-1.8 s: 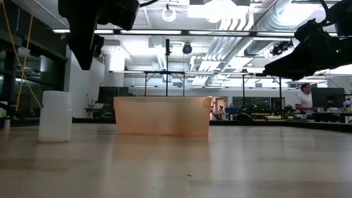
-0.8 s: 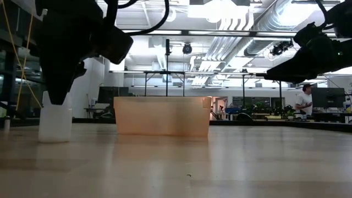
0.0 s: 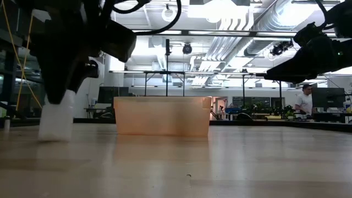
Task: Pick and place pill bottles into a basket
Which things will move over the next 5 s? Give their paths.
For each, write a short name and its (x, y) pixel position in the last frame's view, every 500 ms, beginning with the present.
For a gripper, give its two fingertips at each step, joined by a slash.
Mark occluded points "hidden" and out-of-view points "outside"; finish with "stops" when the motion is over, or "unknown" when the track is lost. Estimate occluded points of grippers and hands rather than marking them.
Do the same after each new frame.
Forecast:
white pill bottle: (57, 114) (113, 93) (147, 80) hidden hidden hidden hidden hidden hidden hidden hidden
robot's left gripper: (65, 109)/(56, 103) (129, 68)/(126, 61) (146, 93)/(145, 89) (138, 102)/(135, 98) (77, 79)/(73, 73) (18, 64)/(12, 53) outside outside outside outside outside

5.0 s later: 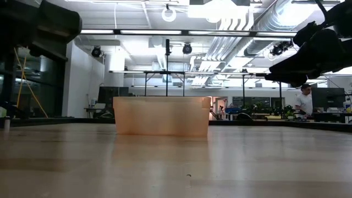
white pill bottle: hidden hidden hidden hidden (114, 76) (193, 54) (206, 59) (198, 71) (190, 79) (181, 86) (173, 93)
robot's left gripper: outside outside outside outside (105, 95)/(77, 104) (210, 60)/(208, 62) (222, 51)/(222, 48) (207, 68)/(207, 65) (192, 73)/(194, 71) (181, 92)/(184, 89) (177, 94)/(179, 91)

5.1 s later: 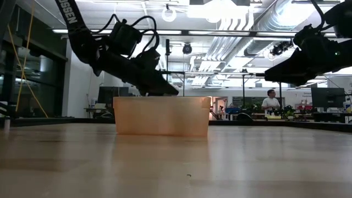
robot's left gripper: (176, 94)/(179, 92) (174, 102)/(177, 101) (171, 108)/(174, 107) (171, 109)/(173, 107) (171, 109)/(174, 107) (175, 76)/(177, 72) (152, 53)/(151, 52) (107, 42)/(106, 41) (90, 52)/(89, 51) (86, 47)/(84, 46) (84, 47)/(82, 45)
robot's right gripper: (265, 74)/(265, 79) (265, 74)/(265, 79) (265, 74)/(265, 79) (265, 74)/(265, 79) (265, 74)/(265, 79) (265, 74)/(265, 79) (266, 76)/(265, 80) (267, 75)/(265, 79) (268, 65)/(264, 70) (276, 54)/(267, 63) (277, 44)/(269, 52)

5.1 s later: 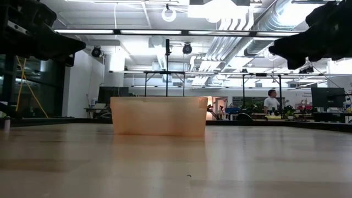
robot's right gripper: (275, 43)/(269, 49) (270, 54)/(270, 54) stops

